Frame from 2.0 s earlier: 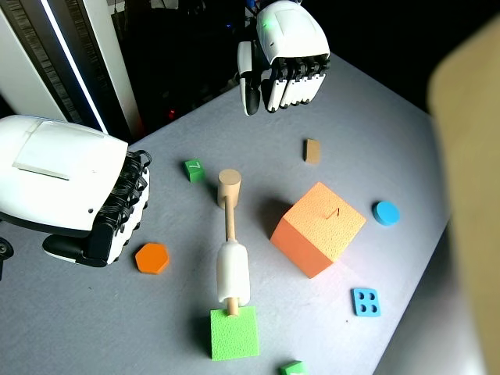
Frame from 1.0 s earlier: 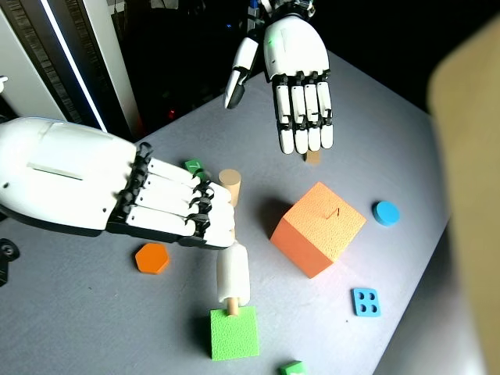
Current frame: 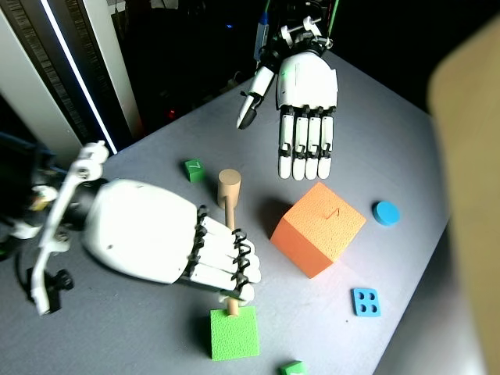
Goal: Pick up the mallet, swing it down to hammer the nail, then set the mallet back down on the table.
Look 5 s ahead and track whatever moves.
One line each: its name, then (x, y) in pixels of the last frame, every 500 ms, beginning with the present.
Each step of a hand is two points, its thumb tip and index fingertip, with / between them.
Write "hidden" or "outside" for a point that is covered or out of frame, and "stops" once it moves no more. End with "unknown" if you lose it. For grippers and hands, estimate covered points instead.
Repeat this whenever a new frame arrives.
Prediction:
wooden mallet with white grip: (231, 245) (231, 245) (231, 245) (231, 245) (231, 245) (231, 245) (231, 245) (229, 246) (227, 247) (222, 245) (198, 243)
left robot hand: (184, 227)/(252, 249) (199, 227)/(257, 251) (213, 227)/(262, 254) (223, 231)/(267, 257) (233, 234)/(272, 259) (235, 235)/(273, 259) (236, 235)/(273, 259) (237, 234)/(255, 251) (236, 237)/(240, 250) (232, 238)/(228, 247) (210, 234)/(207, 245)
right robot hand: (241, 127)/(284, 176) (247, 137)/(292, 185) (253, 145)/(299, 194) (257, 150)/(304, 198) (260, 155)/(308, 202) (261, 156)/(310, 203) stops

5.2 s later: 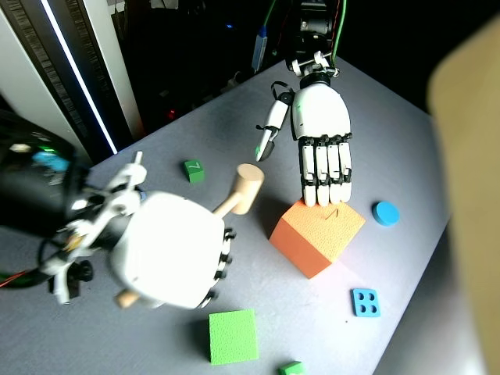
wooden mallet with white grip: (188, 241) (207, 247) (233, 238) (241, 238) (245, 241) (253, 241) (276, 227) (282, 228) (280, 235) stops
left robot hand: (202, 233)/(198, 245) (226, 236)/(225, 255) (247, 219)/(254, 241) (254, 217)/(260, 239) (259, 220)/(262, 242) (262, 220)/(265, 246) (284, 205)/(289, 231) (286, 206)/(292, 231) (282, 213)/(288, 238) (287, 211)/(292, 236) (284, 211)/(291, 235)

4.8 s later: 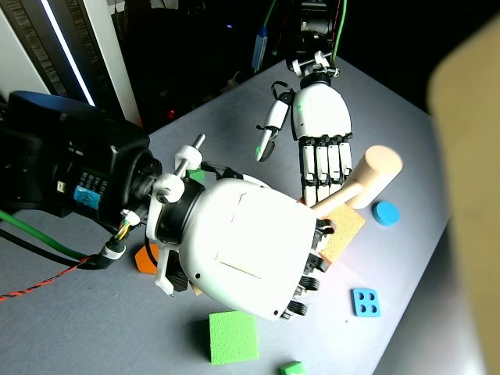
wooden mallet with white grip: (288, 230) (273, 237) (260, 255) (268, 258) (274, 253) (269, 249) (253, 245) (230, 241) (212, 234) (193, 228) (201, 229)
left robot hand: (291, 206)/(297, 231) (275, 217)/(281, 241) (264, 237)/(266, 260) (272, 238)/(276, 262) (277, 232)/(282, 257) (271, 230)/(277, 254) (259, 226)/(262, 249) (242, 219)/(241, 243) (221, 216)/(221, 237) (201, 213)/(200, 231) (205, 216)/(217, 232)
right robot hand: (259, 159)/(311, 205) (259, 159)/(311, 205) (259, 159)/(310, 205) (259, 160)/(310, 205) (260, 160)/(310, 205) (260, 160)/(310, 205) (260, 160)/(310, 205) (261, 160)/(311, 205) (261, 161)/(311, 206) (261, 161)/(310, 207) (277, 146)/(333, 191)

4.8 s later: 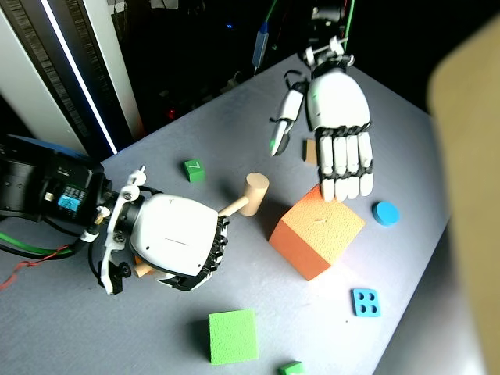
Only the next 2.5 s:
wooden mallet with white grip: (200, 230) (203, 227) (209, 249) stops
left robot hand: (206, 217)/(206, 234) (203, 214)/(232, 230) (205, 216)/(247, 235) (195, 209)/(248, 238) (156, 199)/(227, 230) (121, 195)/(186, 213)
right robot hand: (274, 154)/(328, 199) (282, 134)/(341, 180) (260, 117)/(315, 167) (244, 109)/(291, 162) (234, 102)/(280, 157) (229, 105)/(270, 134)

